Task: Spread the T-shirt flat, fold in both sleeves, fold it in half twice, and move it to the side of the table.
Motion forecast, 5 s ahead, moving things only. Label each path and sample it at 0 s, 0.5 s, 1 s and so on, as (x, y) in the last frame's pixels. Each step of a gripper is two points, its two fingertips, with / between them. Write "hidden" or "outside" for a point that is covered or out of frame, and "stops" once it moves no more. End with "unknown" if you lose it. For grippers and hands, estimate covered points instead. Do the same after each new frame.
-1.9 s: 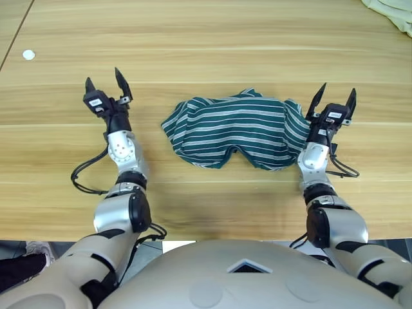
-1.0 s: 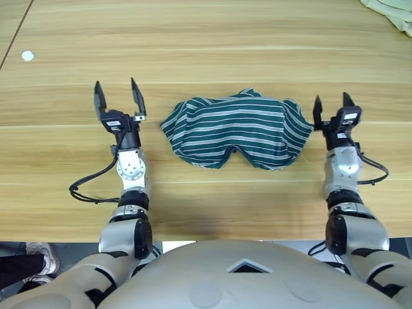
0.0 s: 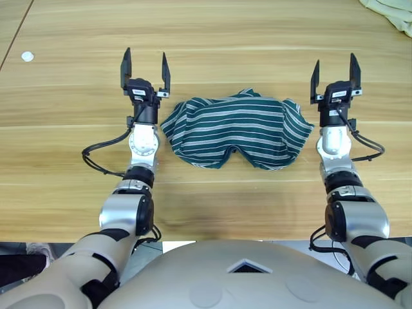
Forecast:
green striped T-shirt: (237, 131) (237, 131) (237, 131) (237, 131) (237, 130) (236, 130) (252, 141) (251, 65) (238, 24) (232, 117) (233, 121)
left gripper: (129, 47)/(164, 52) (137, 85)/(168, 118) (176, 153)/(180, 179) (185, 137)/(187, 160) (184, 144)/(183, 150) (184, 145)/(183, 148) (182, 142)/(181, 146) (136, 26)/(140, 34) outside (186, 161)/(186, 167) (175, 152)/(180, 169)
right gripper: (319, 60)/(352, 53) (311, 106)/(345, 83) (293, 189)/(301, 167) (282, 169)/(288, 149) (287, 164)/(293, 146) (284, 154)/(286, 147) (338, 134)/(341, 128) (390, 18)/(397, 12) outside (288, 165)/(290, 159) (296, 165)/(301, 152)

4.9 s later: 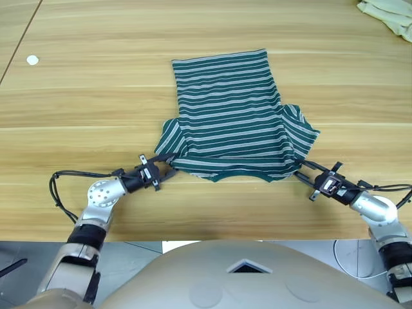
green striped T-shirt: (233, 121) (233, 123) (241, 123) (250, 126) (255, 131) stops
left gripper: (176, 154)/(178, 169) (171, 144)/(185, 167) (149, 105)/(167, 121) (134, 88)/(153, 99) (147, 118)/(160, 131) (172, 146)/(176, 161) (175, 145)/(177, 155) (178, 144)/(178, 150) (179, 140)/(178, 144) (185, 138)/(184, 141) (202, 138)/(200, 141)
right gripper: (293, 172)/(297, 160) (310, 140)/(320, 120) (304, 125)/(314, 111) (305, 122)/(315, 111) (336, 95)/(354, 84) (375, 40)/(405, 30) (380, 42)/(407, 34) (384, 43)/(410, 37) (383, 45)/(410, 38) (375, 50)/(403, 41) (363, 56)/(388, 48)

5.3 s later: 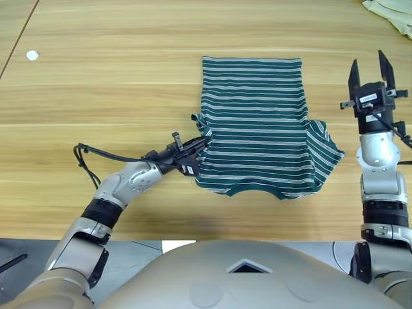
left gripper: (212, 136)/(210, 140) (225, 142)/(224, 149) (227, 141)/(228, 164) (222, 123)/(233, 154) (204, 105)/(221, 139) (204, 110)/(221, 143) (201, 110)/(218, 141) (204, 115)/(219, 146) (208, 117)/(222, 146) (217, 125)/(228, 154) (222, 129)/(232, 158)
right gripper: (355, 59)/(380, 50) (347, 64)/(370, 55) (348, 87)/(367, 75) (340, 164)/(346, 152) (336, 158)/(340, 146) (334, 153)/(335, 149) (329, 143)/(330, 139) (315, 140)/(316, 136) (316, 137)/(317, 133) (325, 136)/(327, 132) (304, 142)/(306, 139)

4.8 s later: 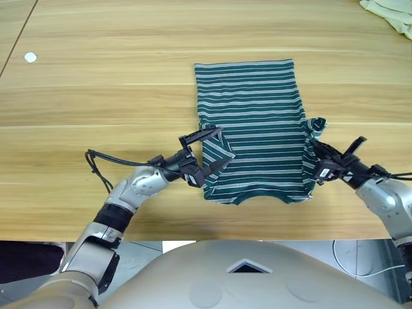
green striped T-shirt: (254, 133) (252, 131) (252, 131) (252, 131) (246, 129) (239, 126) (232, 122) (228, 121) (227, 121) (227, 121) (226, 117)
left gripper: (223, 128)/(232, 158) (222, 129)/(232, 158) (228, 101)/(233, 130) (234, 73)/(235, 102) (213, 95)/(214, 124) (186, 130)/(187, 159) (158, 165)/(160, 193) (189, 162)/(189, 188) (197, 164)/(197, 181) (197, 170)/(196, 177) (196, 159)/(195, 163)
right gripper: (310, 143)/(312, 140) (296, 142)/(298, 138) (292, 132)/(300, 120) (289, 122)/(303, 101) (291, 132)/(304, 110) (295, 146)/(305, 125) (299, 161)/(306, 140) (301, 175)/(307, 156) (293, 176)/(297, 159) (282, 174)/(283, 160) (278, 158)/(278, 147)

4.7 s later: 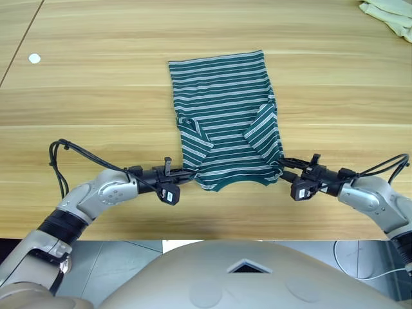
green striped T-shirt: (227, 120) (225, 115) (224, 111) (223, 106) (222, 99) (221, 92) (219, 93) (227, 102) (230, 112) (233, 121) (236, 129)
left gripper: (197, 172)/(196, 176) (195, 151)/(194, 155) (194, 130)/(193, 134) (192, 109)/(192, 113) (183, 92)/(184, 96) (174, 75)/(176, 79) (147, 61)/(169, 73) (106, 55)/(131, 59) (146, 76)/(165, 86) (187, 96)/(199, 112) (214, 117)/(220, 138)
right gripper: (278, 173)/(278, 160) (277, 148)/(278, 138) (277, 124)/(278, 117) (276, 99)/(278, 95) (268, 76)/(271, 71) (259, 53)/(263, 48) (219, 73)/(229, 46) (206, 128)/(200, 108) (233, 101)/(239, 80) (260, 73)/(279, 52) (285, 65)/(311, 43)

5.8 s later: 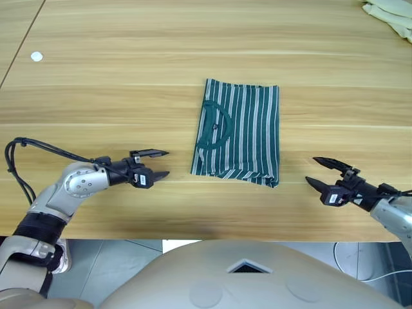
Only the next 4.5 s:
green striped T-shirt: (239, 131) (238, 131) (238, 131) (238, 130) (236, 127) (234, 124) (237, 117) (241, 108) (241, 100) (239, 97)
left gripper: (169, 153)/(170, 173) (193, 155)/(190, 173) (207, 159)/(203, 172) (207, 160)/(205, 164) (203, 148)/(202, 153) (200, 137)/(199, 141) (205, 112)/(204, 115) (211, 91)/(210, 94) (206, 80)/(210, 92) (180, 79)/(195, 97)
right gripper: (305, 176)/(313, 158) (285, 182)/(287, 161) (269, 183)/(270, 166) (266, 174)/(268, 165) (269, 159)/(270, 151) (271, 144)/(273, 138) (274, 115)/(276, 110) (275, 88)/(277, 83) (269, 76)/(274, 66) (255, 62)/(271, 45)

